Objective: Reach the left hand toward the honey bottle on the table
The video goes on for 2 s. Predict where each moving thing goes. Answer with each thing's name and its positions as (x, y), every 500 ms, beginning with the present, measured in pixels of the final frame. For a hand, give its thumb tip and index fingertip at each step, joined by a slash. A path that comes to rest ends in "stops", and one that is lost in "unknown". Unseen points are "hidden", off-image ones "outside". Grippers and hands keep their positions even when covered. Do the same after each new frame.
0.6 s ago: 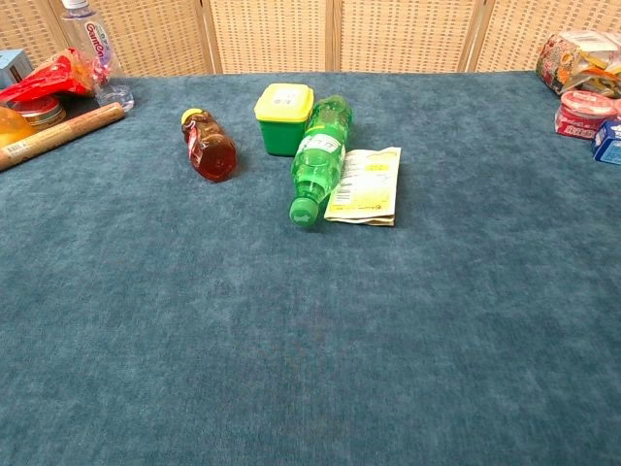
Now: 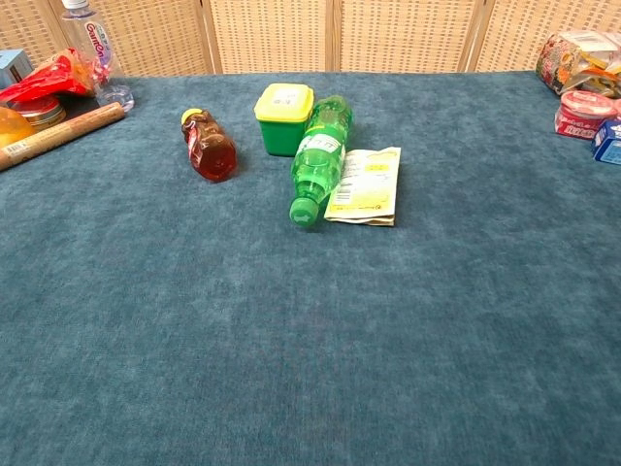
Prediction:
left robot hand: outside (43, 152)/(108, 76) (123, 157)/(187, 93) (169, 163)/(224, 109) (180, 170)/(212, 135)

